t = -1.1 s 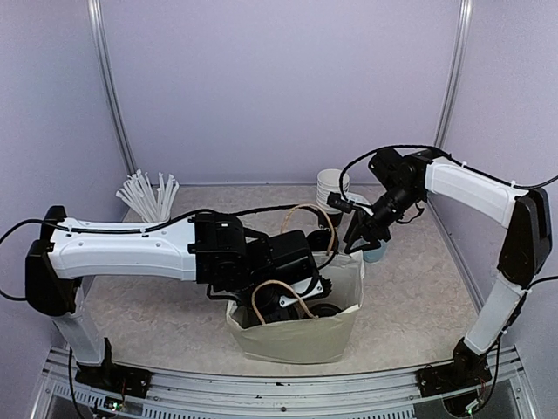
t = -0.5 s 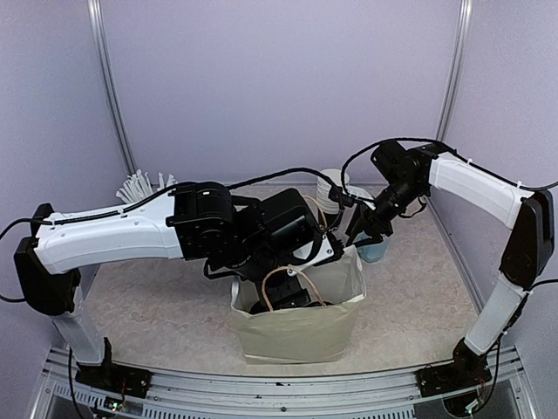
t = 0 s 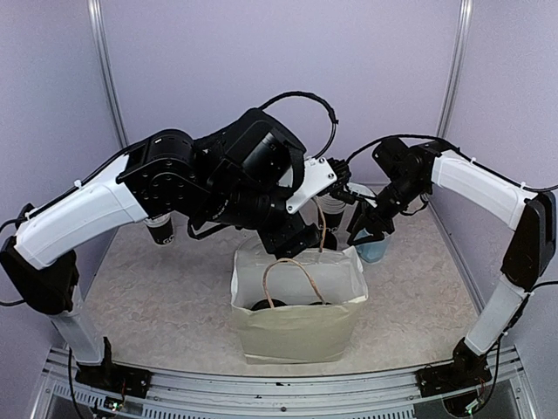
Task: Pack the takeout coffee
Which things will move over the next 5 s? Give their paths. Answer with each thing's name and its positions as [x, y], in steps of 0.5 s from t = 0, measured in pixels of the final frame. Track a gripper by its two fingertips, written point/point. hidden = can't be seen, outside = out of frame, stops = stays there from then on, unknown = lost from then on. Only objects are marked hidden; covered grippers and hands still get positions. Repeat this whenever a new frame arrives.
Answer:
white wrapped straw: hidden [150, 204] [150, 204] [150, 204] [150, 204] [147, 181] [190, 146] [215, 163] [259, 196] [280, 243] [274, 300]
robot's left gripper: [297, 201]/[319, 241] [200, 135]/[235, 148] [117, 177]/[152, 168] [122, 195]/[138, 187] [136, 195]/[143, 192] [138, 164]/[138, 164] [165, 104]/[165, 104] [207, 91]/[207, 90] [249, 121]/[250, 120] [324, 180]/[324, 180] [299, 234]/[311, 238]
robot's right gripper: [350, 243]/[350, 231] [355, 228]/[356, 216] [355, 221]/[357, 209] [355, 226]/[356, 215] [354, 226]/[356, 214] [354, 226]/[355, 215] [352, 226]/[353, 216] [353, 230]/[354, 219] stops

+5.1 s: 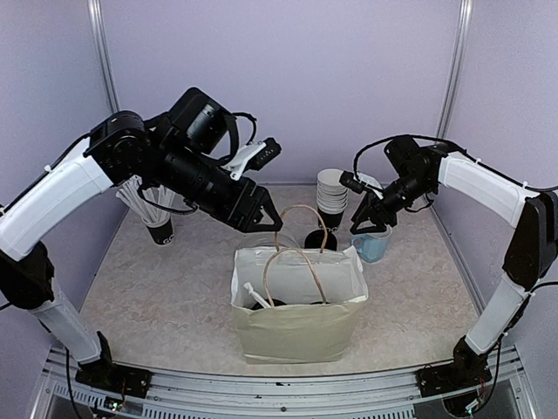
white wrapped straw: [154, 204] [154, 204] [154, 204] [154, 204] [154, 204] [154, 204] [155, 180] [213, 108] [288, 158] [313, 258] [274, 294]
robot's left gripper: [261, 219]/[280, 226] [140, 183]/[162, 181] [140, 190]/[154, 187] [135, 177]/[146, 175] [137, 182]/[146, 180] [142, 179]/[142, 179] [149, 133]/[149, 133] [184, 64]/[184, 64] [280, 129]/[281, 129] [318, 223]/[321, 226] [280, 238]/[293, 254]
robot's right gripper: [353, 231]/[355, 221] [353, 235]/[354, 225] [353, 235]/[354, 225] [352, 235]/[354, 225] [352, 234]/[354, 224] [352, 234]/[354, 224] [351, 230]/[353, 220] [352, 221]/[354, 211] [353, 221]/[355, 211] [353, 208]/[356, 197] [363, 204]/[367, 191]

